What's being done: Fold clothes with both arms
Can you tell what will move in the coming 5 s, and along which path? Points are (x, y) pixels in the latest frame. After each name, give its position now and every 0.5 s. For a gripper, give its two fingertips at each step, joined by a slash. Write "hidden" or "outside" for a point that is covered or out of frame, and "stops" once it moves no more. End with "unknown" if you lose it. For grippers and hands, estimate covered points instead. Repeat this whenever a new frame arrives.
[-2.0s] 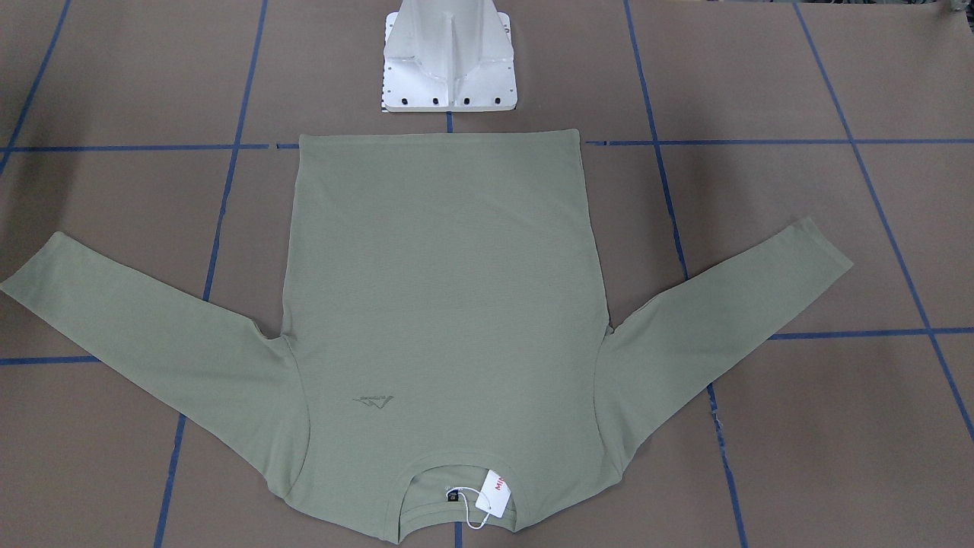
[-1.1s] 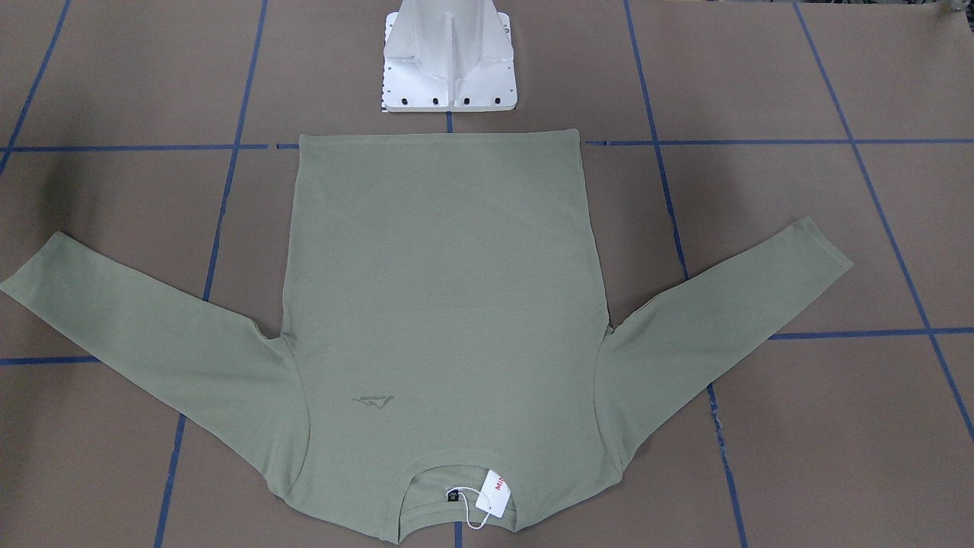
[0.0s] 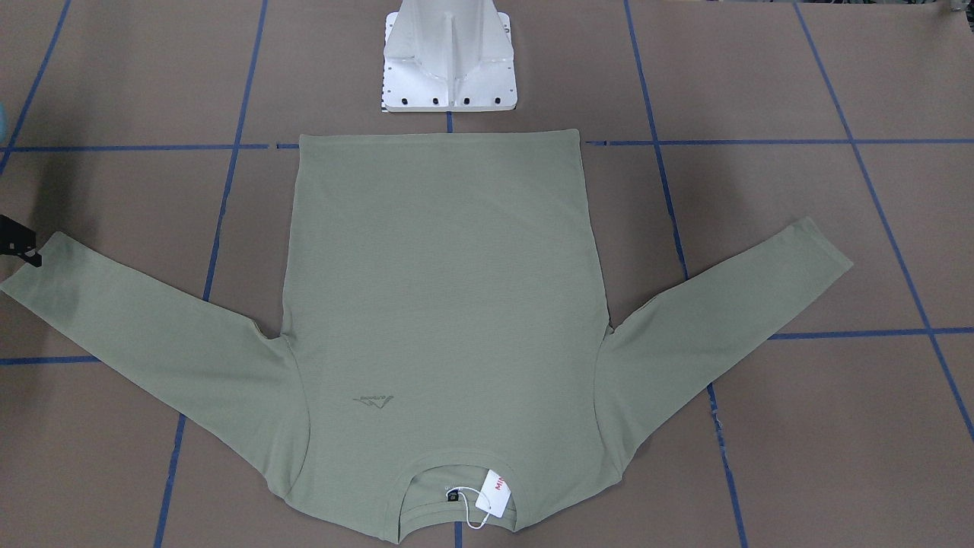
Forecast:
green long-sleeved shirt: (441, 335) (441, 335) (441, 335) (441, 335) (441, 335) (441, 335) (446, 336) (453, 337) (460, 338) (471, 337) (486, 336)
robot's right gripper: (37, 264)/outside (50, 268)/outside (55, 268)/outside (53, 265)/outside (46, 270)/(13, 281) (34, 276)/(32, 277) (49, 274)/(47, 275) (97, 285)/(95, 286) (232, 306)/(230, 307) (370, 336)/(367, 337) (517, 346)/(514, 347)

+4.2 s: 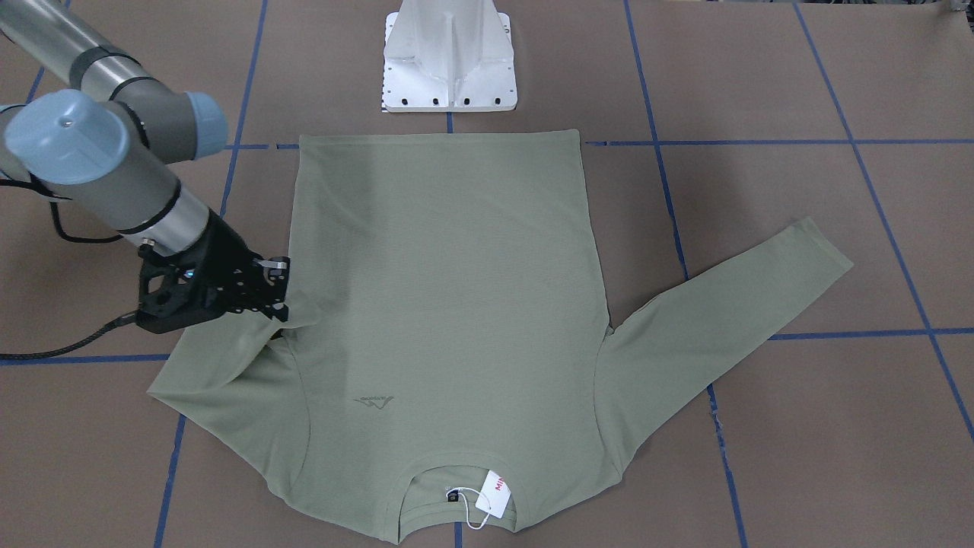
green long-sleeved shirt: (463, 338) (477, 337) (488, 336) stops
robot's left gripper: outside outside outside outside outside outside outside outside (968, 255)/(912, 250) (876, 236)/(832, 240) (867, 235)/(826, 245)
robot's right gripper: (292, 318)/(290, 318) (424, 352)/(421, 352) (561, 320)/(558, 321) (606, 279)/(603, 280) (588, 310)/(585, 311) (595, 310)/(592, 311) (648, 282)/(615, 293) (652, 279)/(586, 292) (511, 293)/(445, 297) (316, 293)/(246, 301) (183, 284)/(111, 296)

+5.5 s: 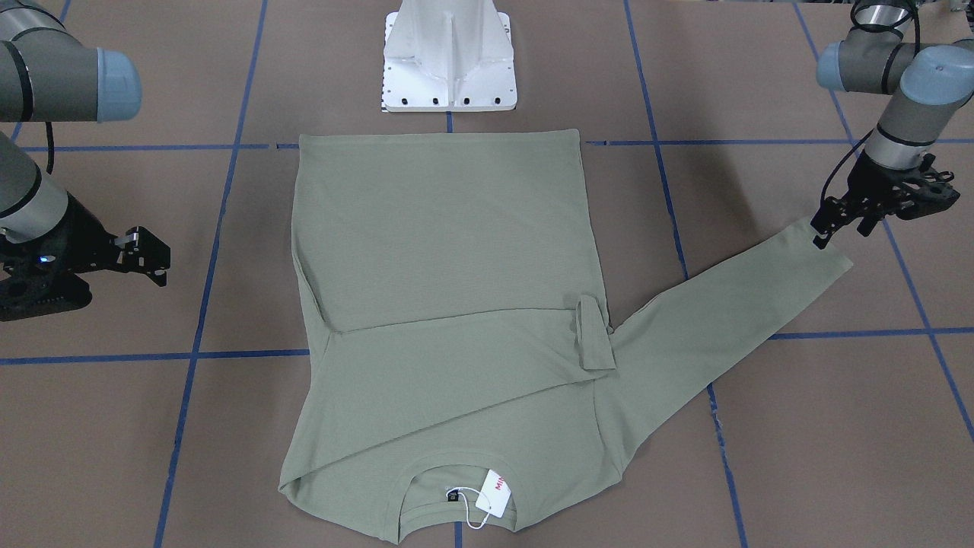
green long-sleeved shirt: (493, 333) (493, 333) (493, 333) (491, 333) (488, 333) (478, 333) (470, 333) (462, 333) (455, 333) stops
robot's left gripper: (859, 236)/(818, 247) (847, 238)/(806, 249) (836, 241)/(803, 250) (816, 246)/(813, 246) (786, 240)/(784, 240) (704, 281)/(701, 282) (576, 308)/(573, 308) (399, 271)/(395, 272) (356, 285)/(353, 286) (314, 258)/(292, 264) (372, 266)/(316, 271)
robot's right gripper: (163, 281)/(91, 294) (162, 281)/(91, 293) (164, 279)/(92, 292) (163, 277)/(91, 289) (150, 270)/(78, 282) (105, 257)/(33, 270) (78, 251)/(7, 263) (77, 251)/(6, 263) (78, 251)/(7, 263) (80, 252)/(9, 264) (91, 249)/(21, 262)

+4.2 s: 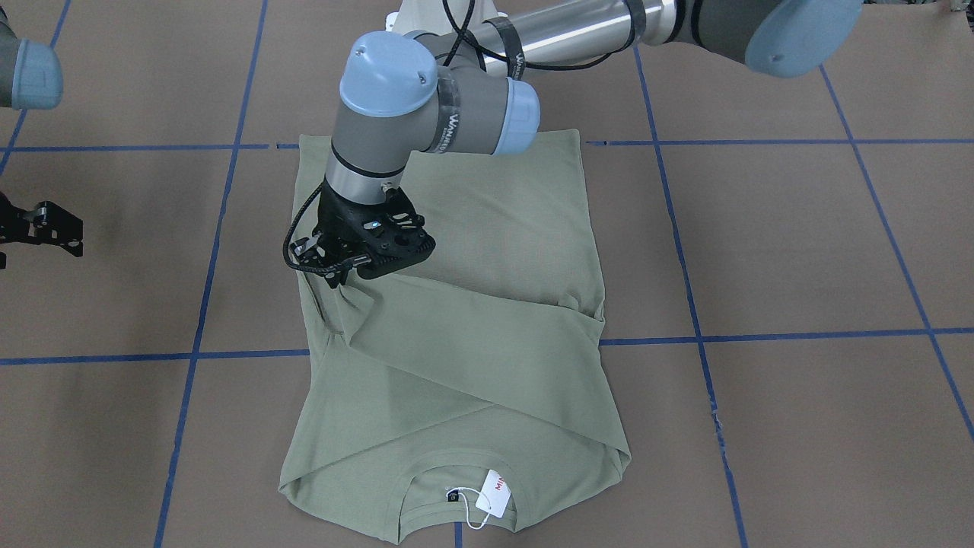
robot's left gripper: (339, 282)/(336, 284) (326, 256)/(285, 263) (404, 262)/(348, 267) (515, 217)/(461, 215) (588, 195)/(534, 188) (624, 193)/(571, 186) stops
robot's right gripper: (79, 252)/(8, 263) (82, 252)/(12, 264) (107, 250)/(39, 263) (212, 245)/(154, 251) (299, 196)/(247, 198) (342, 160)/(295, 161) (339, 156)/(292, 155) (333, 148)/(289, 148) (331, 148)/(291, 147) stops

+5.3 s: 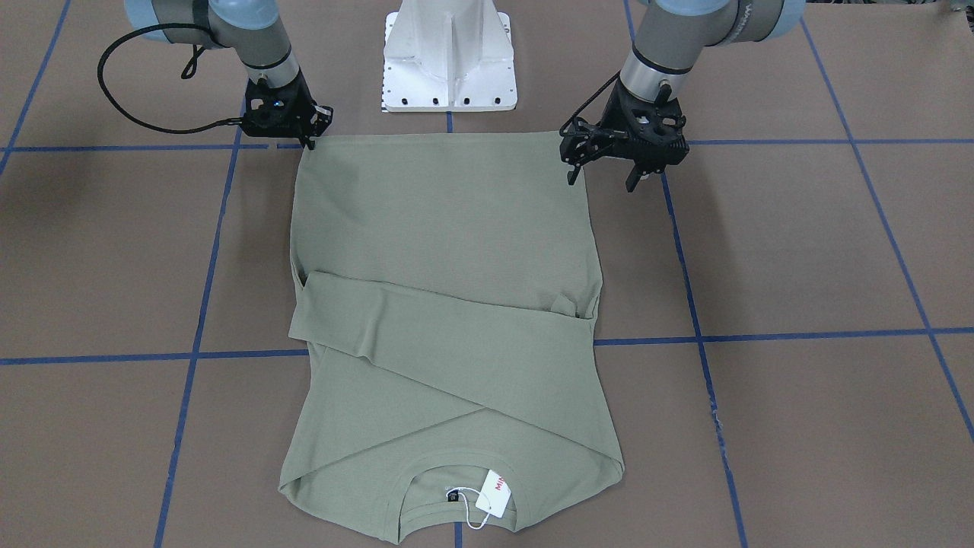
green long-sleeved shirt: (450, 333) (450, 333) (450, 333) (450, 333) (450, 333) (450, 333) (450, 333) (450, 333) (450, 330) (449, 327) (442, 290)
robot's left gripper: (625, 190)/(571, 183) (627, 192)/(574, 187) (611, 168)/(563, 171) (574, 129)/(533, 135) (579, 129)/(539, 137) (583, 136)/(546, 143) (579, 140)/(552, 145) (571, 142)/(559, 144) (564, 140)/(561, 140) (560, 120)/(557, 120) (541, 64)/(539, 64)
robot's right gripper: (313, 148)/(306, 148) (311, 143)/(309, 143) (317, 136)/(315, 136) (321, 133)/(320, 133) (324, 134)/(323, 134) (324, 134)/(323, 134) (323, 136)/(321, 136) (321, 137)/(320, 137) (319, 139)/(317, 139) (304, 122)/(302, 122) (292, 54)/(291, 54)

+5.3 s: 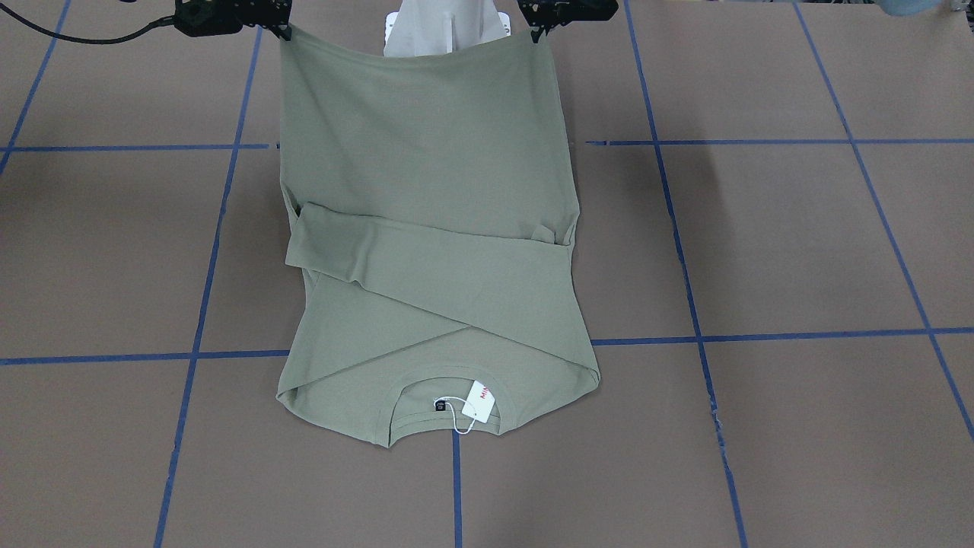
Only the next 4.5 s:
green long-sleeved shirt: (434, 244) (435, 278) (436, 301) (436, 315) (436, 326) (436, 329) (436, 332) stops
robot's left gripper: (537, 42)/(535, 42) (559, 97)/(556, 97) (585, 186)/(582, 186) (601, 270)/(598, 270) (610, 341)/(607, 342) (616, 362)/(614, 363) (607, 377)/(604, 378) (613, 386)/(610, 387) (613, 388)/(609, 389) (634, 382)/(590, 393)
robot's right gripper: (289, 38)/(288, 38) (292, 110)/(290, 110) (277, 212)/(275, 212) (267, 310)/(265, 310) (251, 373)/(249, 372) (243, 383)/(241, 382) (255, 400)/(253, 400) (256, 414)/(254, 413) (257, 416)/(254, 414) (278, 408)/(228, 398)

